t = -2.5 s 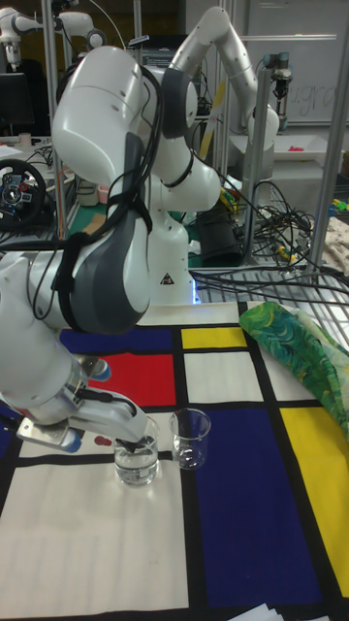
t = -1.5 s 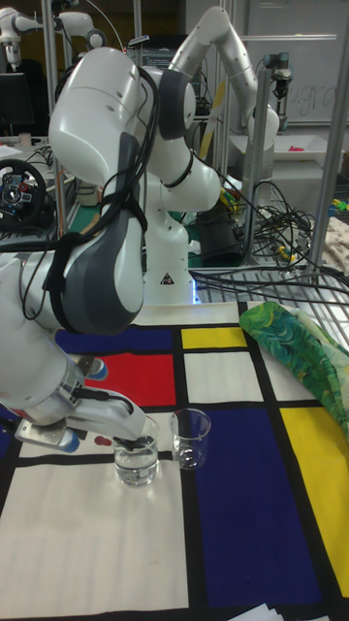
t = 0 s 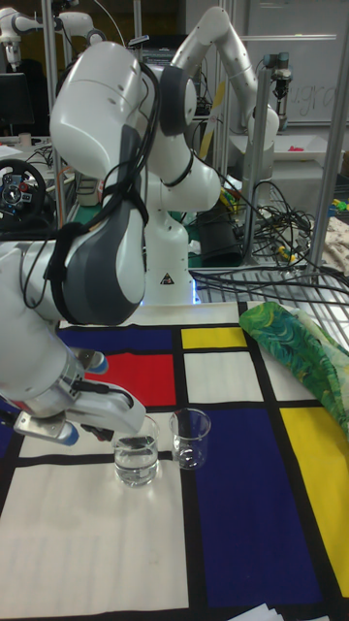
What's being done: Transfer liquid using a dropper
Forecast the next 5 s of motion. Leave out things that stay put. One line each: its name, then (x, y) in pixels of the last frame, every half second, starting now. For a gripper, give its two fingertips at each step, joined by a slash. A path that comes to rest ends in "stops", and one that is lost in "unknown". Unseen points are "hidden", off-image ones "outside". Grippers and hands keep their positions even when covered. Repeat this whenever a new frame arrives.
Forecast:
robot gripper: (104, 438)/(110, 440) (104, 436)/(110, 438) (104, 434)/(111, 435) (102, 432)/(112, 435) (99, 430)/(116, 436) (96, 428)/(121, 437) (93, 426)/(125, 438) (90, 424)/(129, 439) (87, 422)/(133, 440) (86, 424)/(136, 440) (86, 426)/(139, 442)

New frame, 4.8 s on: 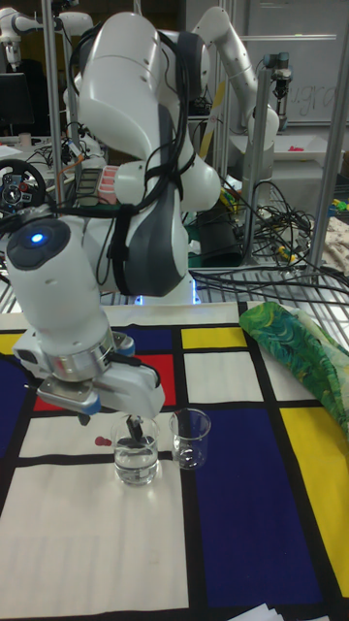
robot gripper: (85, 425)/(139, 440) (87, 428)/(140, 444) (89, 432)/(141, 448) (91, 436)/(142, 452) (91, 437)/(142, 454) (90, 438)/(141, 455) (94, 440)/(136, 453) (102, 442)/(128, 451) (108, 442)/(122, 448) (110, 442)/(121, 446) (112, 441)/(119, 444)

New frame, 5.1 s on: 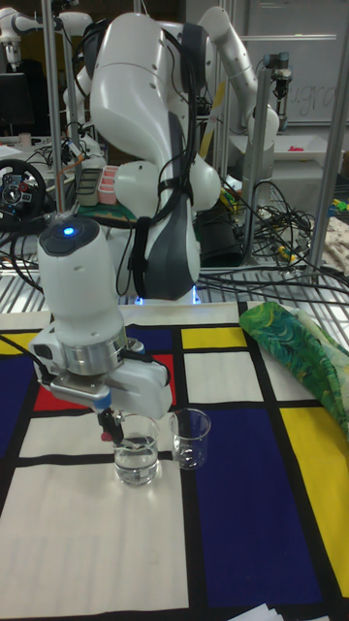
glass dropper with red bulb: (122, 442) (119, 435) (116, 426) (117, 420) (123, 413) (137, 405) (151, 398) (160, 398) (166, 403) (173, 409) (176, 412)
robot gripper: (113, 441)/(119, 444) (110, 434)/(117, 437) (108, 425)/(114, 428) (108, 419)/(114, 421) (113, 410)/(119, 413) (127, 402)/(133, 405) (141, 394)/(147, 397) (150, 393)/(157, 396) (157, 397)/(164, 400) (165, 402)/(171, 404) (169, 405)/(175, 408)

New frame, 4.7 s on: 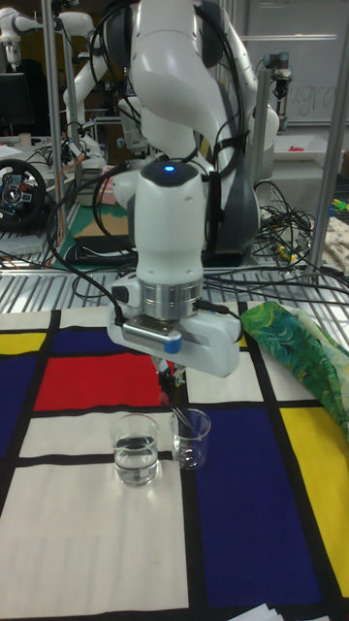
glass dropper with red bulb: (175, 411) (176, 414) (178, 416) (179, 419) (181, 421) (178, 423) (175, 425) (172, 426) (173, 428) stops
robot gripper: (167, 403)/(174, 406) (169, 406)/(176, 409) (171, 410)/(178, 412) (174, 413)/(180, 415) (176, 416)/(183, 419) (170, 414)/(188, 421) (163, 412)/(195, 424) (157, 410)/(202, 427) (150, 409)/(197, 427) (144, 409)/(191, 427) (142, 409)/(188, 427)

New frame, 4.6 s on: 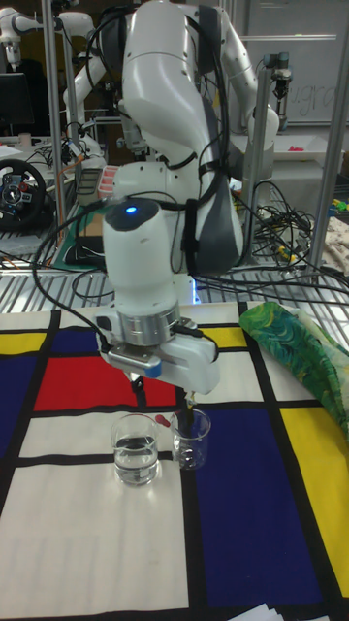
robot gripper: (142, 409)/(189, 427) (141, 409)/(188, 428) (141, 409)/(187, 429) (141, 409)/(187, 431) (141, 409)/(187, 433) (141, 410)/(187, 435) (144, 412)/(183, 434) (148, 415)/(179, 432) (152, 417)/(175, 431) (155, 420)/(171, 429) (159, 423)/(167, 427)

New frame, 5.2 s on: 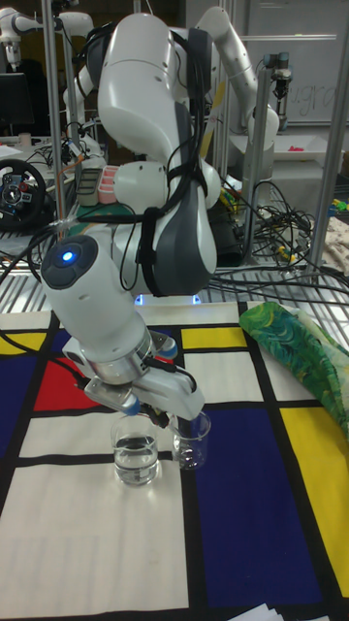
glass dropper with red bulb: (172, 431) (171, 414) (169, 396) (169, 399) (169, 401) (170, 403) (172, 405) (172, 409) (172, 414) (173, 418) (173, 422)
robot gripper: (160, 424)/(166, 427) (160, 406)/(165, 408) (159, 388)/(165, 390) (159, 389)/(165, 391) (159, 390)/(165, 392) (160, 391)/(166, 393) (162, 392)/(168, 395) (159, 392)/(172, 397) (157, 391)/(177, 400) (154, 391)/(181, 403) (152, 390)/(186, 405)

